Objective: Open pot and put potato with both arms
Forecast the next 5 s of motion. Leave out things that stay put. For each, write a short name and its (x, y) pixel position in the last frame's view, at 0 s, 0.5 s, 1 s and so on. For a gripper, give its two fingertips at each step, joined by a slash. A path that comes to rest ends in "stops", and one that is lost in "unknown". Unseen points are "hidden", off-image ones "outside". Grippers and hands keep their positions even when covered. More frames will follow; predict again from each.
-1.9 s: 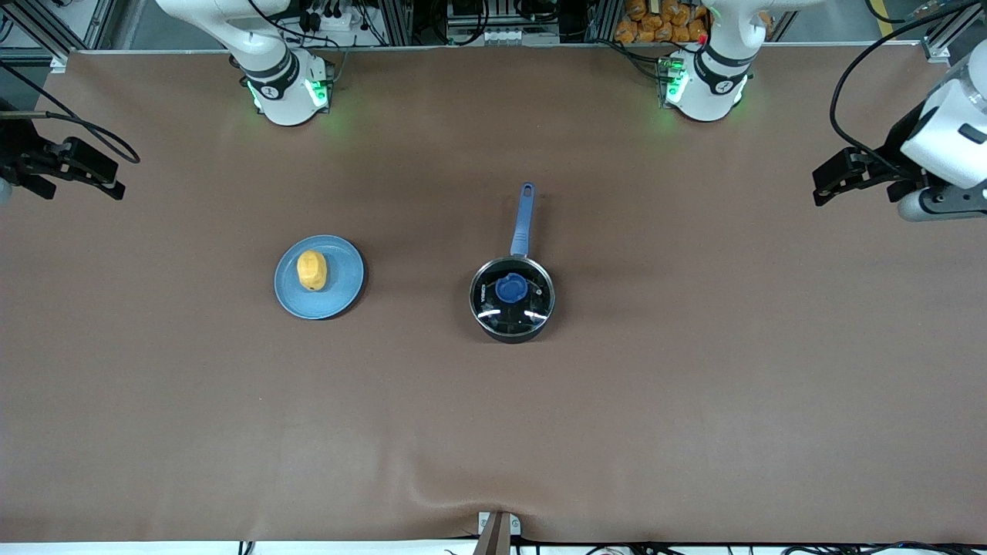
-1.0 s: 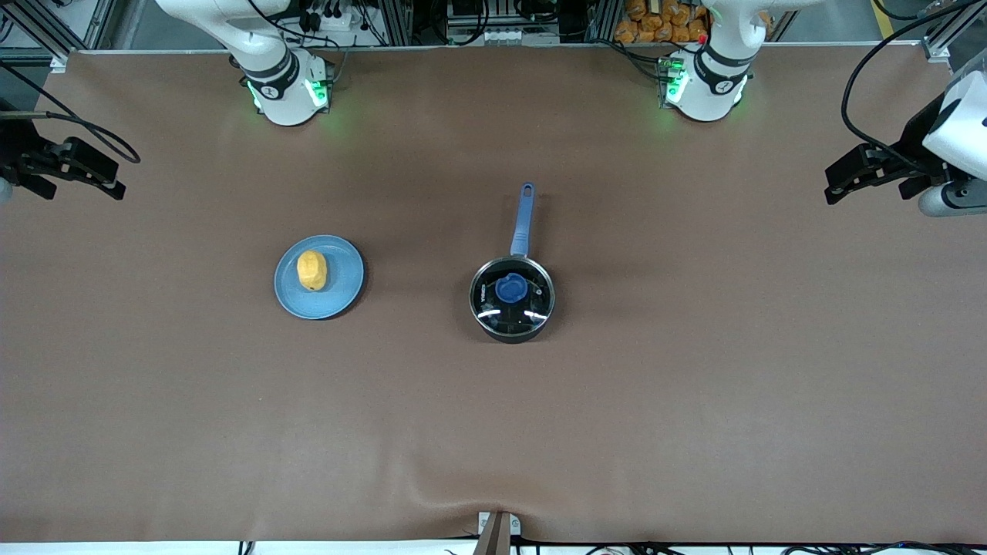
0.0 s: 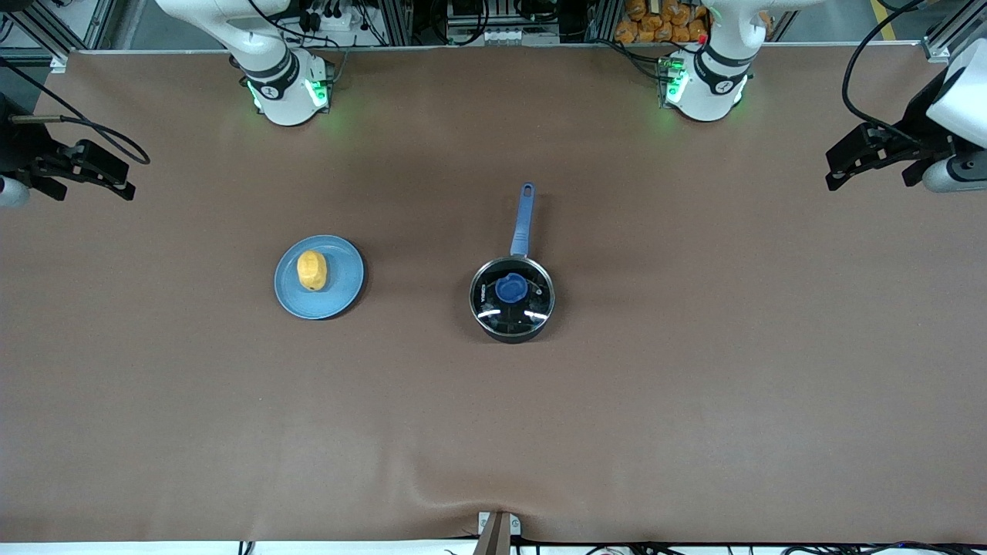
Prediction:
glass lid with blue knob: (512, 296) (512, 296) (512, 296) (512, 296) (512, 296) (512, 296) (512, 296) (512, 296) (512, 296) (512, 296) (537, 298)
robot's left gripper: (832, 185)/(902, 180) (828, 191)/(898, 186) (800, 223)/(865, 220) (700, 261)/(760, 262) (574, 280)/(626, 275) (497, 286)/(541, 270) (496, 293)/(539, 276) (486, 294)/(528, 280) (490, 298)/(532, 284) stops
robot's right gripper: (68, 195)/(131, 194) (99, 209)/(160, 206) (181, 248)/(235, 242) (236, 270)/(283, 264) (260, 276)/(302, 272) (278, 280)/(319, 275) (284, 281)/(323, 277) (287, 281)/(325, 277) (293, 279)/(323, 276) (298, 278)/(320, 276) (284, 272)/(308, 270)

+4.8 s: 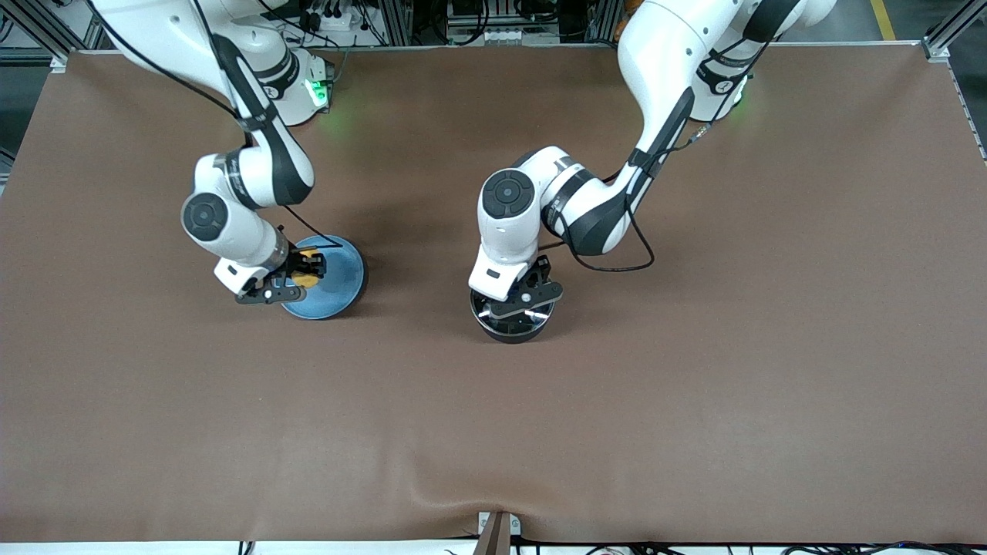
yellow potato: (307, 268) (288, 262) (270, 255) (254, 248) (362, 257) hidden hidden hidden hidden hidden hidden
glass lid with blue knob: (512, 296) (564, 301) (617, 306) (670, 312) (748, 329) (733, 334) (720, 326) (716, 326) stops
robot's left gripper: (497, 297)/(526, 288) (496, 299)/(525, 289) (547, 303)/(581, 291) (653, 312)/(691, 303) (746, 330)/(784, 325) (723, 336)/(756, 333) (708, 325)/(739, 323) (706, 327)/(735, 324) (704, 327)/(733, 325) (707, 336)/(746, 333) (747, 326)/(799, 321)
robot's right gripper: (295, 276)/(318, 274) (269, 264)/(295, 260) (224, 258)/(254, 254) (244, 252)/(275, 248) (353, 260)/(384, 259) (438, 269)/(467, 270) (497, 288)/(523, 289) (501, 301)/(526, 301) (499, 308)/(527, 308) (487, 311)/(530, 313) (410, 266)/(464, 273)

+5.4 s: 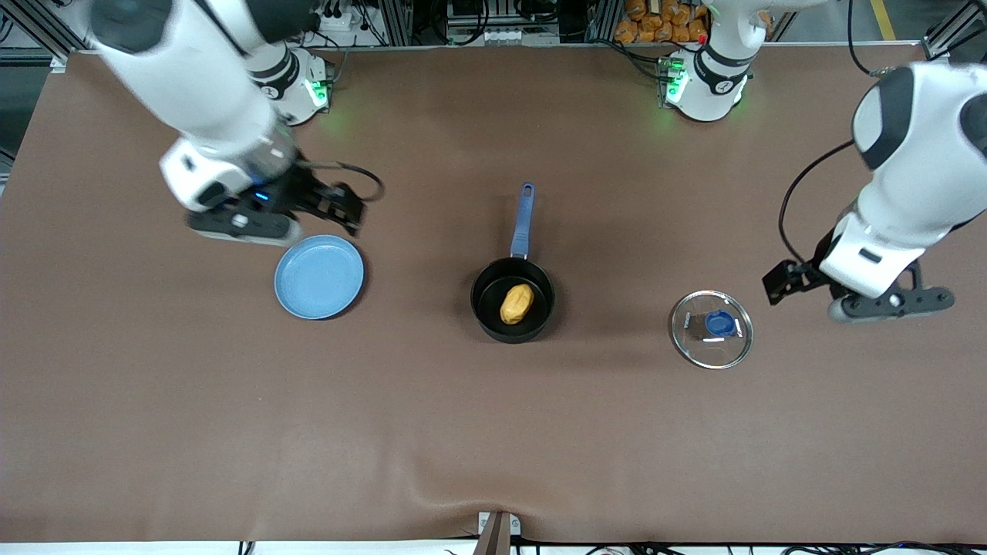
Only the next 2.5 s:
robot's left gripper: (773, 301)/(831, 295) (807, 255)/(871, 247) (824, 234)/(891, 226) (832, 230)/(899, 221) (826, 220)/(892, 211) (818, 198)/(885, 194)
robot's right gripper: (298, 226)/(355, 231) (166, 187)/(228, 186) (59, 164)/(122, 160) (26, 165)/(87, 160) (22, 172)/(87, 168) (18, 175)/(84, 171)

